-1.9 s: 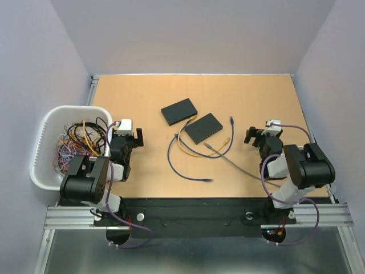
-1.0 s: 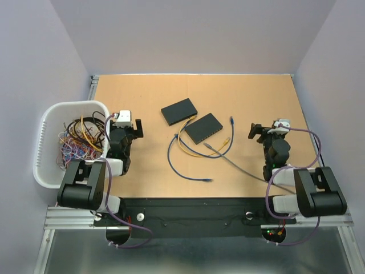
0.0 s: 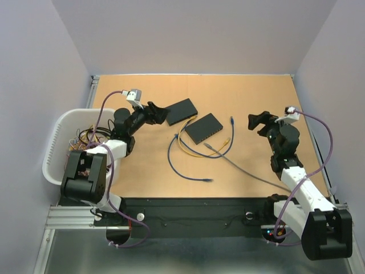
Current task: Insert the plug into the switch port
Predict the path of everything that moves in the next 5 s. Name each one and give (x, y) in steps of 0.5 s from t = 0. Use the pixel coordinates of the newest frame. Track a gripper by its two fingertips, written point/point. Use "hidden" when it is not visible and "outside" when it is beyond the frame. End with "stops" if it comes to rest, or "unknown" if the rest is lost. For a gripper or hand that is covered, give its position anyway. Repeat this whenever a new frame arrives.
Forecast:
blue ethernet cable: (210, 146) (210, 146) (212, 146) (212, 146) (212, 146) (217, 138) (232, 116) (235, 123) (213, 164) (201, 178) (199, 184)
blue ethernet cable: (181, 156) (185, 154) (197, 144) stops
robot's left gripper: (157, 107)/(169, 109) (187, 126)/(193, 124) (183, 109)/(198, 110) (180, 112)/(197, 115) (179, 118)/(196, 122) (179, 118)/(196, 122) (178, 113)/(194, 116) (175, 111)/(192, 115) (180, 118)/(194, 122) (188, 129)/(198, 133) (192, 132)/(198, 134)
robot's right gripper: (250, 114)/(266, 119) (234, 122)/(247, 126) (239, 127)/(250, 131) (236, 120)/(245, 124) (232, 119)/(237, 121) (233, 119)/(235, 120) (280, 49)/(283, 50) (234, 103)/(235, 102) (212, 130)/(213, 128) (194, 143)/(196, 142) (195, 139)/(196, 138)

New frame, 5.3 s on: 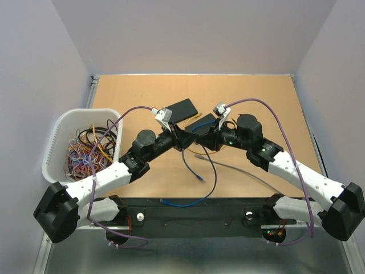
blue ethernet cable: (198, 184) (191, 182) (190, 181) (190, 181) (189, 182) (184, 185) (181, 191) stops
robot's left gripper: (197, 134)/(198, 134) (195, 135)/(195, 135) (193, 134)/(193, 134) (193, 134)/(193, 134) (191, 135)/(191, 135) (182, 133)/(194, 135) (167, 127)/(180, 131) (166, 131)/(179, 135) (172, 132)/(181, 137) (186, 147)/(189, 160) (187, 156)/(187, 164)
robot's right gripper: (195, 141)/(196, 139) (195, 143)/(203, 133) (197, 145)/(203, 139) (194, 144)/(198, 140) (189, 143)/(192, 141) (188, 146)/(189, 144) (184, 168)/(184, 166) (187, 175)/(187, 173) (186, 162)/(187, 160) (187, 168)/(186, 166) (184, 165)/(184, 163)

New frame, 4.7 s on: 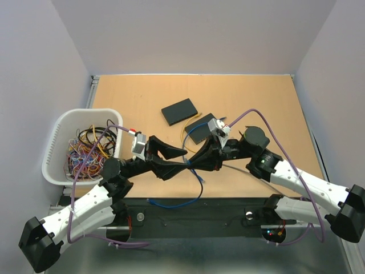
blue ethernet cable: (182, 192) (182, 192) (182, 187) (181, 185) (180, 185) (181, 186) (179, 187) (177, 189) (176, 190) stops
robot's left gripper: (187, 151)/(188, 164) (187, 158)/(187, 161) (186, 149)/(186, 151) (178, 135)/(180, 135) (180, 136)/(182, 136) (182, 135)/(183, 135) (176, 136)/(186, 140) (170, 144)/(174, 158) (174, 147)/(177, 158) (179, 151)/(180, 153) (178, 149)/(178, 149)
robot's right gripper: (187, 167)/(186, 165) (184, 165)/(183, 163) (184, 161)/(184, 148) (187, 143)/(193, 136) (181, 146)/(187, 141) (183, 142)/(183, 142) (187, 146)/(187, 146) (180, 156)/(180, 156) (177, 159)/(177, 159) (176, 160)/(176, 160) (180, 160)/(180, 147)

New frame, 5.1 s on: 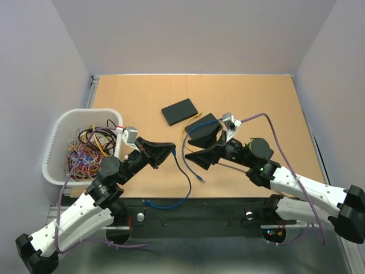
blue ethernet cable: (173, 188) (173, 186) (173, 186) (174, 183) (210, 185) (232, 192) (229, 185) (226, 182) (223, 180) (219, 178) (220, 177)
robot's left gripper: (175, 144)/(175, 144) (170, 140)/(170, 140) (169, 140)/(169, 140) (168, 139)/(170, 138) (166, 133)/(182, 134) (184, 107)/(195, 110) (194, 113)/(202, 116) (196, 116)/(204, 119) (198, 120)/(205, 123) (200, 117)/(207, 120) (202, 116)/(205, 118)
robot's right gripper: (184, 153)/(188, 140) (174, 149)/(182, 142) (168, 148)/(173, 145) (171, 146)/(172, 145) (217, 137)/(218, 137) (221, 149)/(222, 149) (216, 148)/(217, 147) (212, 144)/(213, 144) (212, 143)/(213, 142) (212, 141)/(213, 140) (213, 140)/(214, 139)

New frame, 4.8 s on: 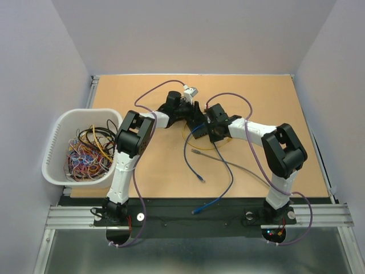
black network switch: (203, 124) (203, 126) (204, 126) (204, 127) (204, 127) (204, 126) (204, 124) (204, 120) (215, 122) (225, 128) (234, 130)
blue ethernet cable: (218, 176) (223, 177) (226, 178) (227, 178) (230, 177) (233, 173) (236, 170) (235, 165) (243, 165) (251, 169) (268, 168)
blue ethernet cable: (196, 145) (196, 145) (196, 145) (196, 145) (196, 145) (196, 144) (196, 142) (198, 138) (204, 140) (223, 146) (230, 148)
yellow ethernet cable: (201, 137) (201, 137) (201, 137) (202, 137) (202, 137) (202, 135) (201, 133) (201, 131) (207, 132) (215, 137) (221, 139)
robot's left gripper: (202, 117)/(206, 119) (202, 116)/(204, 117) (201, 118)/(203, 119) (202, 118)/(203, 119) (202, 119)/(203, 119) (200, 118)/(202, 119) (199, 116)/(200, 117) (199, 114)/(201, 115) (203, 119)/(204, 120) (216, 134)/(217, 134) (223, 133)/(224, 133)
robot's right gripper: (212, 140)/(213, 139) (213, 139)/(214, 139) (213, 139)/(214, 139) (214, 141)/(215, 140) (215, 140)/(216, 139) (214, 137)/(215, 136) (213, 133)/(214, 133) (213, 130)/(213, 130) (227, 125)/(228, 125) (238, 130)/(239, 129) (230, 127)/(242, 127)

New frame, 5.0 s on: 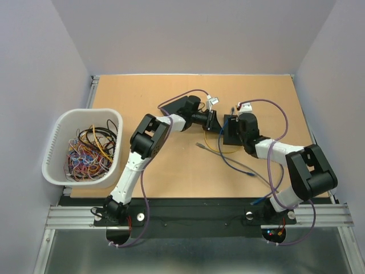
blue ethernet cable: (268, 168) (272, 167) (275, 167) stops
blue ethernet cable: (230, 148) (230, 148) (230, 148) (230, 148) (230, 148) (229, 148) (227, 147) (220, 142) (216, 150) (216, 152) (216, 156)
robot's left gripper: (223, 133)/(224, 133) (225, 130)/(226, 130) (215, 137)/(217, 138) (207, 126)/(213, 128) (223, 126)/(230, 130) (221, 127)/(227, 130) (223, 132)/(223, 132) (218, 127)/(218, 127) (210, 136)/(210, 136) stops
robot's right gripper: (230, 127)/(242, 127) (229, 123)/(243, 124) (221, 112)/(236, 115) (221, 116)/(236, 120) (230, 116)/(246, 121) (232, 114)/(248, 119) (229, 118)/(244, 124) (227, 114)/(238, 121) (225, 111)/(231, 116) (223, 110)/(228, 115) (223, 107)/(226, 111)

